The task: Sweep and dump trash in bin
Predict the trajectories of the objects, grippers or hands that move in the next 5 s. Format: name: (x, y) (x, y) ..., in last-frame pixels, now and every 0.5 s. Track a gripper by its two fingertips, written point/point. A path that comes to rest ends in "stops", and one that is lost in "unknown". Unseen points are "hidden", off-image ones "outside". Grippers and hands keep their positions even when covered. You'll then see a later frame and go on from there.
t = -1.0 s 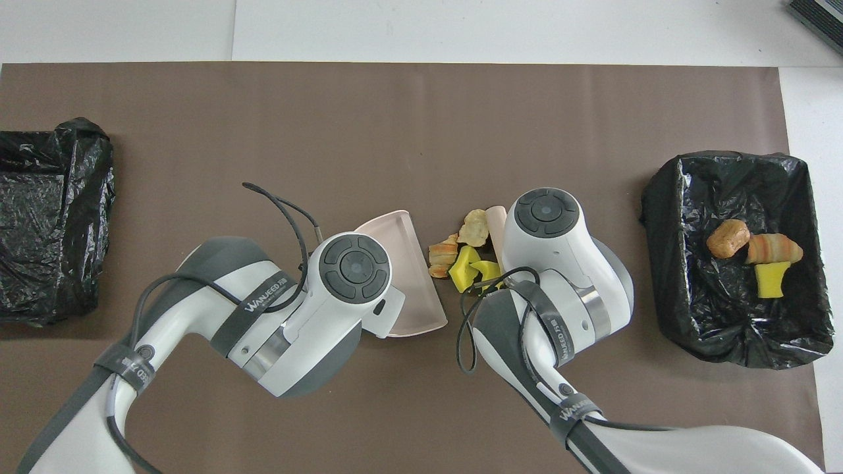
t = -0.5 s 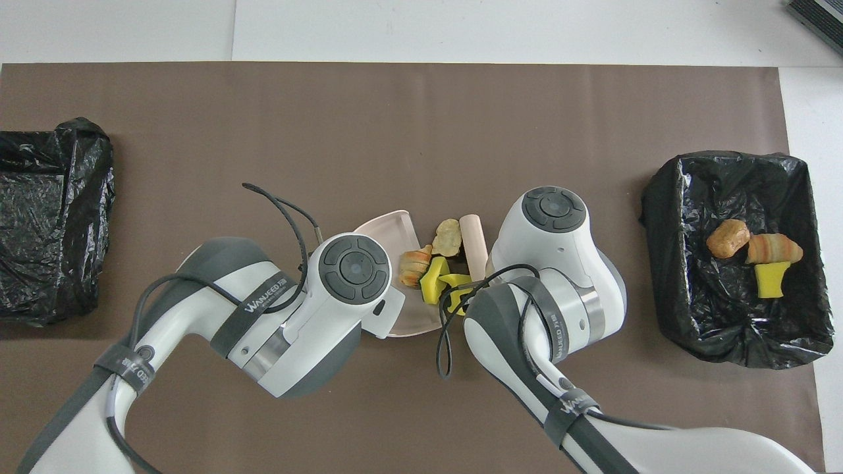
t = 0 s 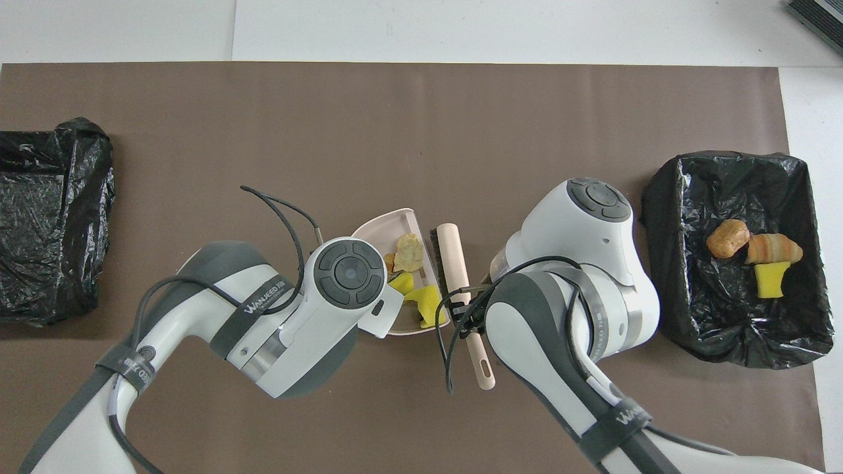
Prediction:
beige dustpan: (379, 280) (374, 274) (304, 245) (154, 219) (6, 198) (0, 213) hidden hidden hidden (102, 186) (269, 185)
beige hand brush: (462, 300) (511, 298) (515, 304) (460, 332) (429, 372) (435, 376) (432, 379) stops
striped croissant piece: (387, 265) (378, 263) (299, 240) (191, 213) hidden hidden hidden (51, 212) (51, 212) hidden hidden
pale bread piece: (408, 253) (404, 249) (336, 224) (184, 198) (20, 177) hidden hidden (17, 211) (17, 211) hidden hidden
yellow sponge piece: (400, 284) (393, 283) (313, 265) (157, 241) (6, 222) hidden hidden (14, 237) (14, 237) (14, 237) hidden
yellow sponge piece: (427, 304) (422, 299) (345, 282) (188, 262) (30, 242) (0, 257) hidden (37, 267) stops
robot's left gripper: (329, 303)/(324, 286) (321, 293)/(317, 277) (228, 259)/(227, 240) (54, 230)/(53, 209) outside outside outside outside outside (56, 210)/(50, 190) (243, 235)/(229, 223)
robot's right gripper: (480, 329)/(466, 331) (526, 325)/(512, 327) (525, 339)/(510, 339) (457, 371)/(441, 370) (439, 401)/(424, 402) (441, 403)/(427, 403) (430, 414)/(416, 414) (433, 415)/(419, 415) (434, 410)/(414, 410) (441, 408)/(403, 407) (443, 399)/(397, 398)

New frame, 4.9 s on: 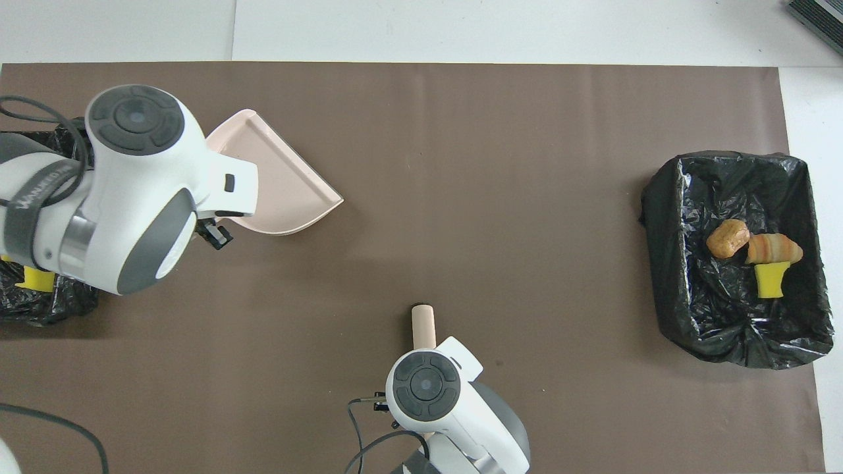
beige dustpan: (261, 186) (304, 184) (406, 196) (433, 203) (440, 204) stops
robot's left gripper: (212, 231)/(198, 217) (345, 244)/(328, 240) (418, 246)/(401, 245) (449, 246)/(431, 246) (430, 228)/(377, 230) (270, 251)/(203, 252) (193, 274)/(112, 277) (159, 268)/(72, 267) (113, 262)/(27, 253) (68, 259)/outside (56, 258)/outside
robot's right gripper: (440, 404)/(400, 404) (461, 357)/(409, 356) (524, 292)/(471, 293) (602, 251)/(549, 252) (679, 225)/(619, 229) (758, 234)/(683, 236) (833, 242)/(750, 237) outside/(779, 238) outside/(769, 240) outside/(768, 248) outside/(775, 255)

